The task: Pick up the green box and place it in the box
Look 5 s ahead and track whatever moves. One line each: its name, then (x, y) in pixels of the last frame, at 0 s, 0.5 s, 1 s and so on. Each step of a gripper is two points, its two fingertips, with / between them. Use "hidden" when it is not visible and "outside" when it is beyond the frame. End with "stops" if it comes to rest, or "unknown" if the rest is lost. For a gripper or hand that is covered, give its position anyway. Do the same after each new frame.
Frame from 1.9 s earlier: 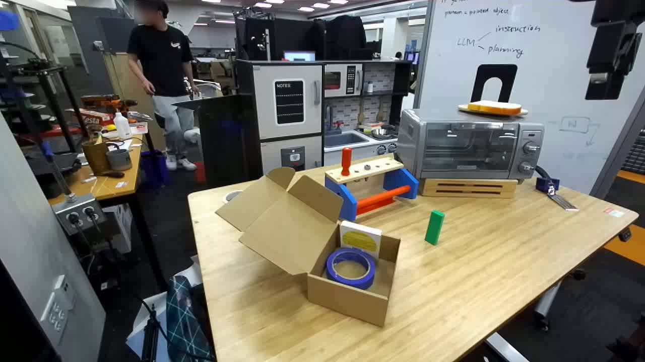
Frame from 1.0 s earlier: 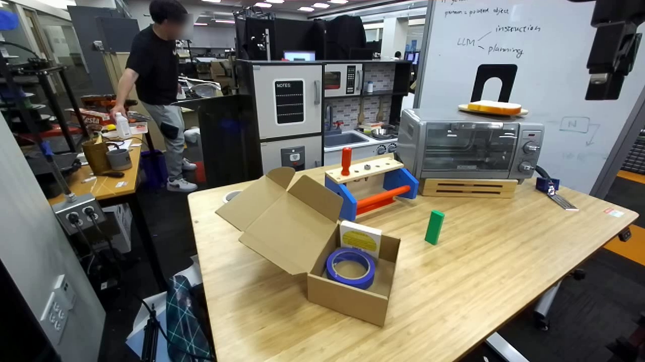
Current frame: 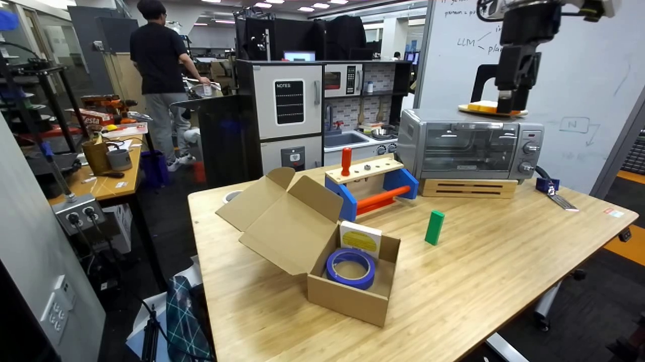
gripper: (515, 110)/(502, 113) (452, 108)/(437, 107) (444, 100)/(428, 99) (444, 100)/(428, 99) (447, 104)/(431, 107) (448, 111)/(429, 115) (447, 113)/(428, 118) (442, 126)/(423, 132) (440, 144)/(421, 150) (440, 152)/(422, 157) (441, 162)/(426, 168)

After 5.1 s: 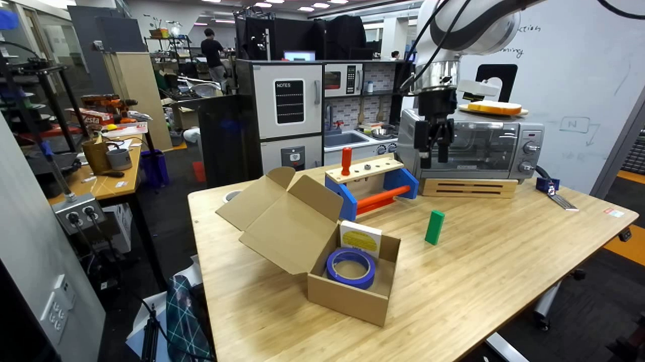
gripper: (442, 163)/(427, 169) (450, 170)/(435, 179) (451, 181)/(436, 192) (452, 190)/(435, 201) (449, 188)/(429, 199) (447, 187)/(427, 197) (449, 190)/(428, 201) (453, 209)/(433, 221) (454, 215)/(435, 227) (454, 219)/(437, 232) (448, 216)/(430, 228)

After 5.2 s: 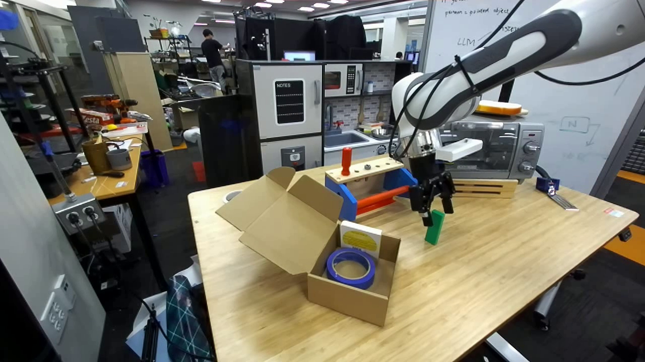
green block: (434, 227) (434, 227) (434, 227) (434, 227) (434, 227) (434, 227) (426, 215) (411, 193) (405, 201) (400, 202) (395, 203)
gripper: (448, 215)/(430, 227) (450, 218)/(433, 230) (449, 223)/(438, 231) (449, 226)/(441, 232) (448, 228)/(442, 232) (446, 228)/(443, 231) (439, 216)/(435, 219) (425, 190)/(423, 193) (419, 198)/(418, 202) (407, 209)/(408, 213) (404, 205)/(406, 210)

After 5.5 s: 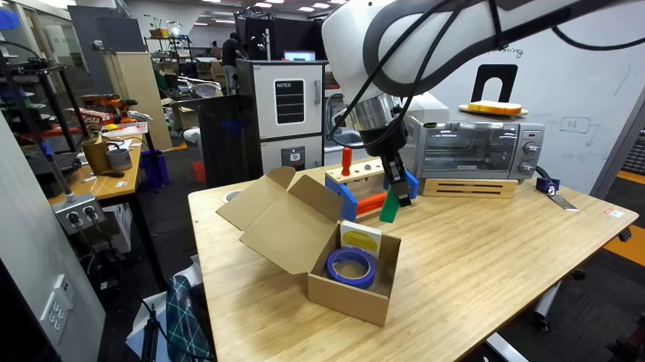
green block: (391, 204) (385, 213) (382, 224) (379, 239) (376, 244) (383, 257) (385, 258) (387, 258) stops
gripper: (403, 200)/(404, 204) (396, 206)/(399, 211) (394, 214)/(398, 219) (386, 232)/(390, 237) (383, 234)/(388, 239) (392, 248)/(396, 253) (396, 248)/(402, 255) (393, 243)/(405, 256) (393, 243)/(405, 256) (392, 242)/(406, 256) (384, 222)/(404, 242)

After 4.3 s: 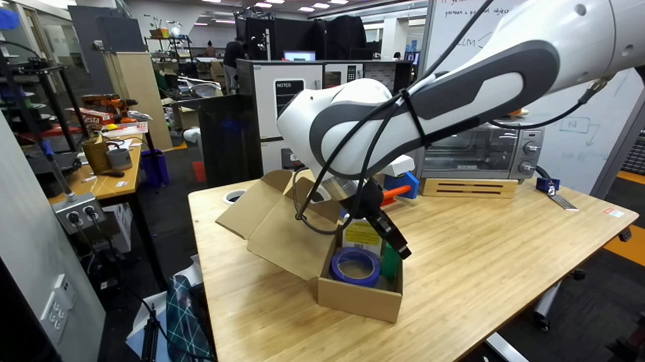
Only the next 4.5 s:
gripper: (393, 243)/(406, 256) (386, 231)/(405, 251) (382, 217)/(401, 238) (386, 183)/(398, 202) (429, 178)/(426, 193) (460, 176)/(445, 184) (468, 191)/(445, 197) (483, 201)/(461, 210) (498, 206)/(478, 217) (499, 207)/(479, 217)

